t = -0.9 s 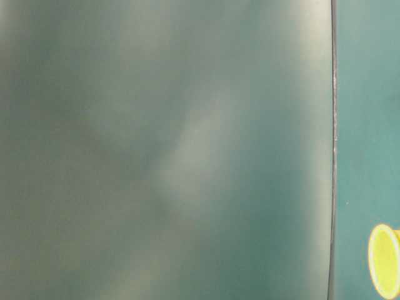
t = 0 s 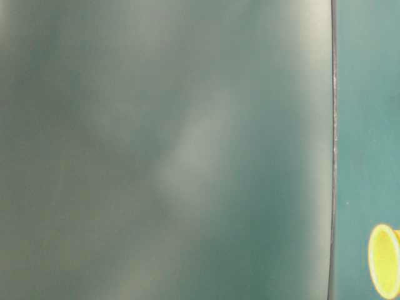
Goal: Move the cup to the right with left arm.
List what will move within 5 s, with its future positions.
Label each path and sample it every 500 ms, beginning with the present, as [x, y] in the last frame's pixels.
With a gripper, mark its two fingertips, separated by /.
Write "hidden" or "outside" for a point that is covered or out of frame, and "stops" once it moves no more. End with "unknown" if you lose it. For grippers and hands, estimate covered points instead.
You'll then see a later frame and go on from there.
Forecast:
yellow cup: [396, 262] [397, 259] [397, 257] [397, 239] [397, 224] [397, 219] [369, 205] [334, 154] [331, 85] [333, 15] hidden
robot gripper: outside outside [399, 270]/[399, 266] [399, 249]/[399, 245] [399, 230]/[399, 227] [399, 221]/[398, 217] [382, 202]/[364, 203] [349, 144]/[326, 152] [346, 69]/[325, 82] [345, 10]/[326, 13] outside

